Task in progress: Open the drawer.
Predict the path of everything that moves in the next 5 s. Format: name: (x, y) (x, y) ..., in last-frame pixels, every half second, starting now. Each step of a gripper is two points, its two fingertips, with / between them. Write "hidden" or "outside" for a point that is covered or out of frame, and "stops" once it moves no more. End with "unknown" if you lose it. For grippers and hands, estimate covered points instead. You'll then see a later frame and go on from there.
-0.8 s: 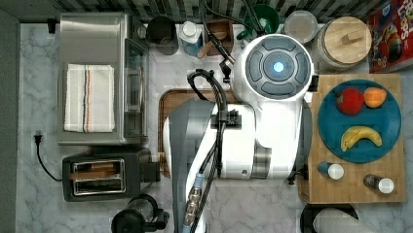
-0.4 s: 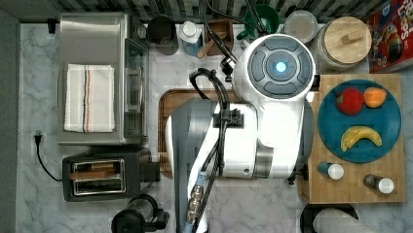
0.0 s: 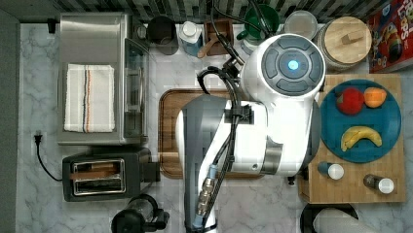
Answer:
wooden drawer with black handle: (348, 138) (348, 138) (348, 138) (348, 138) (348, 138) (348, 138) (348, 138) (348, 138) (348, 138) (344, 138) (340, 138)
gripper: (265, 102)/(240, 74) (278, 110)/(249, 89) (293, 132)/(264, 115) (311, 131)/(281, 118) (318, 124)/(286, 115) (321, 123)/(291, 116) (305, 137)/(277, 129) (300, 144)/(273, 136) (299, 137)/(273, 130) (297, 141)/(271, 133) (290, 136)/(265, 127)

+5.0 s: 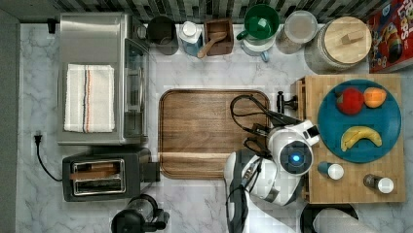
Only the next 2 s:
wooden drawer with black handle: (340, 138) (321, 139) (299, 139) (289, 139) (282, 139)
bag of potato chips: hidden (310, 116) (293, 117) (282, 117) (276, 117)
white wrapped bar: hidden (308, 157) (291, 157) (280, 157) (273, 157)
gripper: (290, 136)/(265, 127) (269, 133)/(245, 124) (248, 136)/(224, 127) (232, 136)/(210, 124) (230, 132)/(209, 118)

